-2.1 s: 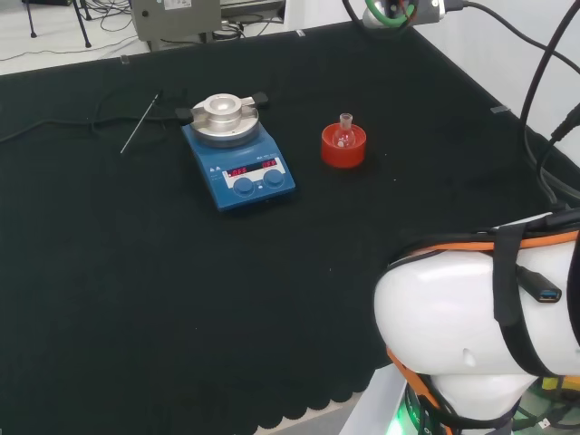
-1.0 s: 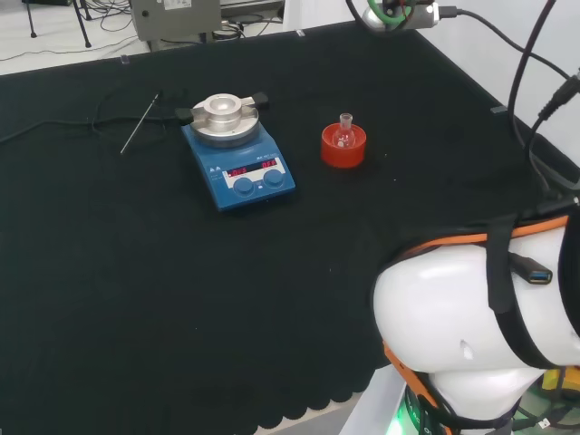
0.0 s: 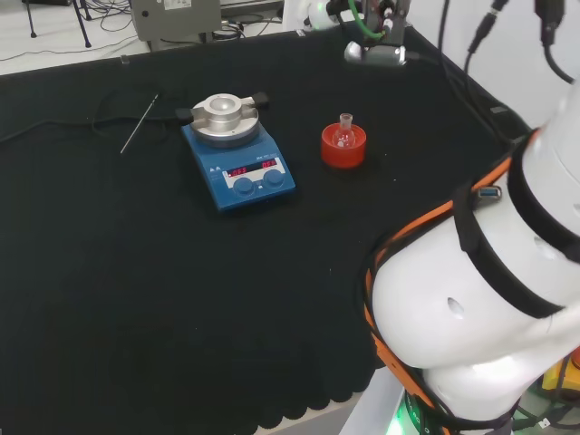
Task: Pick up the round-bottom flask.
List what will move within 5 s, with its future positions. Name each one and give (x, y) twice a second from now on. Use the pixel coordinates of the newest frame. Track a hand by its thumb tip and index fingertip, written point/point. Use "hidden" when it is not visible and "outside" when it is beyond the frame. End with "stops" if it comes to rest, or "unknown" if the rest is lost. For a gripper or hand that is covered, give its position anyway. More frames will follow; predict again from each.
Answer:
white five-fingered robot hand: (305, 18)/(330, 4) (309, 48)/(333, 24) (314, 60)/(339, 36) (328, 90)/(351, 69) (335, 105)/(358, 85) (336, 115)/(358, 97) (333, 122)/(355, 103) (332, 126)/(354, 106) (334, 130)/(354, 109) stops

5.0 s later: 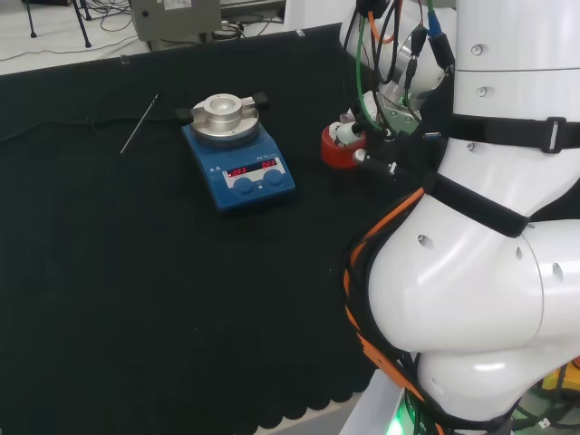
white five-fingered robot hand: (333, 130)/(353, 111) (333, 129)/(352, 111) (333, 128)/(351, 110) (332, 129)/(349, 108) (328, 131)/(346, 105) (327, 131)/(341, 114) stops

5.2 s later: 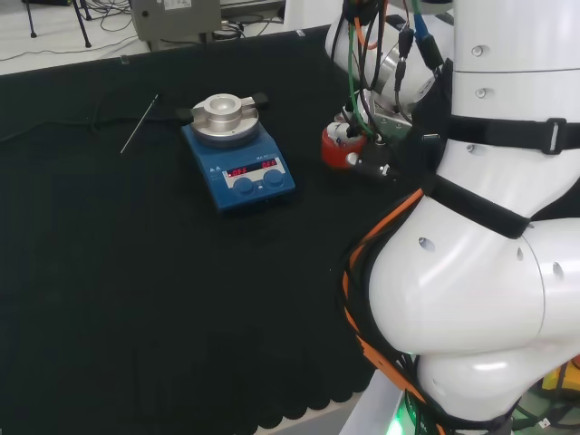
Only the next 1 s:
clear glass round-bottom flask: (343, 133) (342, 116) (341, 100)
white five-fingered robot hand: (331, 130)/(342, 116) (330, 112)/(342, 99) (329, 94)/(342, 82)

